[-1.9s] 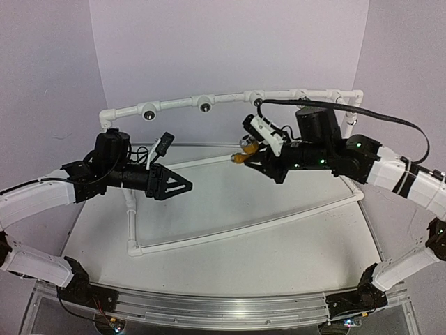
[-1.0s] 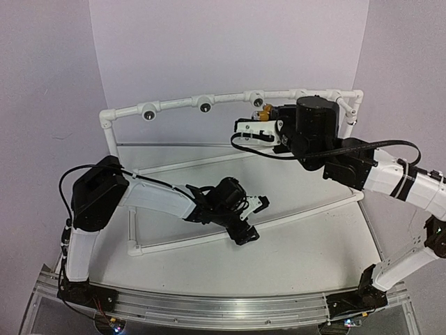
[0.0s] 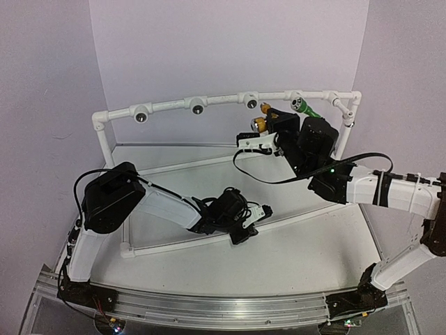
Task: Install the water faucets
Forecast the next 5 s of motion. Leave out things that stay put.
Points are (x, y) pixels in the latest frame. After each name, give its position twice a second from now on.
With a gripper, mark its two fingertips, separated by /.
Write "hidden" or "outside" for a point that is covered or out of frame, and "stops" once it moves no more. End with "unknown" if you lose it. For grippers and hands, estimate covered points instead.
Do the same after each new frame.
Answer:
orange faucet: (266, 121) (260, 119) (254, 118) (252, 117) (252, 117) (252, 116) stops
right gripper: (266, 117)/(270, 109) (260, 116)/(265, 108) (254, 115)/(260, 107) (252, 114)/(257, 107) (250, 114)/(256, 107) (251, 113)/(256, 107) stops

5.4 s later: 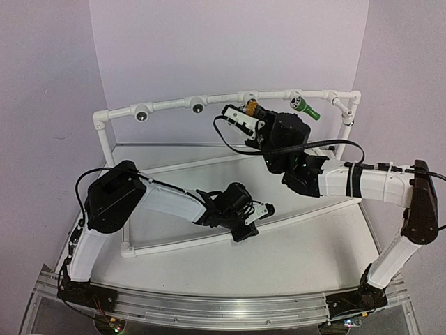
orange faucet: (254, 113) (255, 113) (257, 111) (259, 110) (259, 109) (259, 107) (259, 106) (260, 105) stops

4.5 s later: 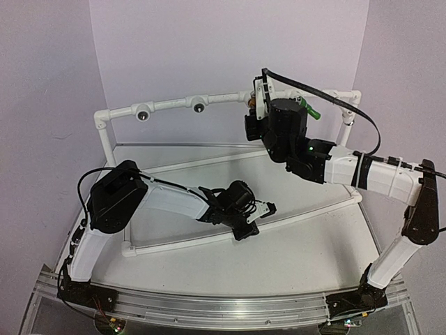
right gripper: (251, 109)/(261, 106) (251, 108)/(261, 107) (251, 107)/(261, 107) (252, 105)/(261, 107) (253, 104)/(261, 108) (254, 103)/(261, 108) (254, 102)/(261, 108) (255, 101)/(261, 108) (256, 101)/(259, 108) (256, 99)/(258, 107) (256, 99)/(250, 114)

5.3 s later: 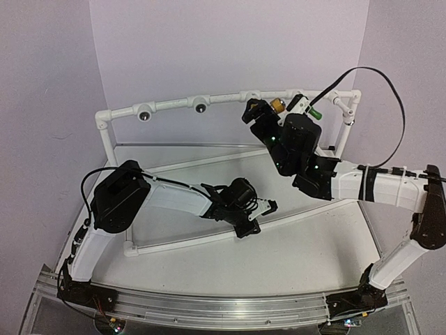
right gripper: (255, 99)/(244, 119) (241, 158)/(248, 160) (243, 151)/(251, 146) (248, 132)/(254, 124) (253, 113)/(257, 101) (253, 111)/(258, 102) (253, 110)/(258, 103) (252, 109)/(257, 103) (252, 108)/(257, 101) (251, 107)/(256, 100) (252, 108)/(259, 101)

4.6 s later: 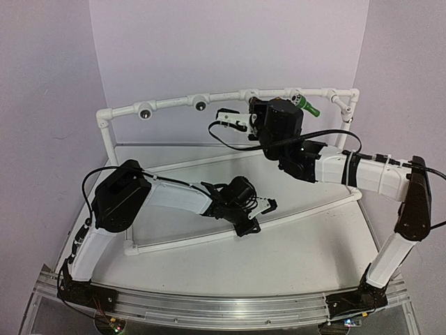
orange faucet: (263, 107) (263, 110) (263, 111) (264, 110) (262, 111) (256, 112) (251, 110) (249, 109) (255, 113) (261, 119) (260, 182)
right gripper: (251, 107)/(256, 99) (253, 108)/(260, 102) (253, 107)/(262, 102) (252, 105)/(262, 101) (251, 101)/(262, 100) (253, 98)/(261, 102) (255, 96)/(259, 103) (257, 95)/(259, 105) (262, 92)/(266, 114) (267, 87)/(272, 123) (266, 124)/(273, 141)

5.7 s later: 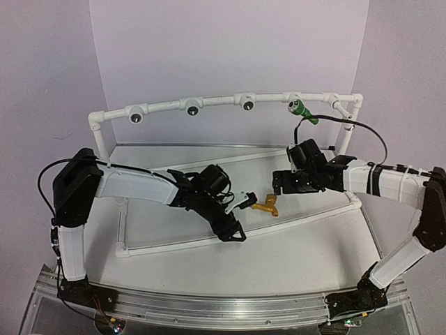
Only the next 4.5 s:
orange faucet: (266, 205) (266, 205) (263, 200) (250, 195) (239, 196) (236, 191) (234, 184) (237, 167) (241, 164) (266, 144)
left gripper: (245, 240)/(235, 231) (242, 226)/(233, 214) (232, 206)/(227, 198) (231, 194)/(227, 189) (233, 190)/(227, 186) (233, 189)/(230, 186) (233, 185)/(231, 182) (232, 169)/(230, 168) (228, 170)/(227, 169) (219, 180)/(216, 177)
right gripper: (274, 193)/(274, 174) (268, 206)/(269, 193) (267, 207)/(269, 195) (254, 206)/(258, 198) (243, 209)/(248, 202) (239, 205)/(244, 199) (229, 198)/(238, 192) (232, 181)/(237, 177) (235, 171)/(240, 168) (260, 154)/(265, 148)

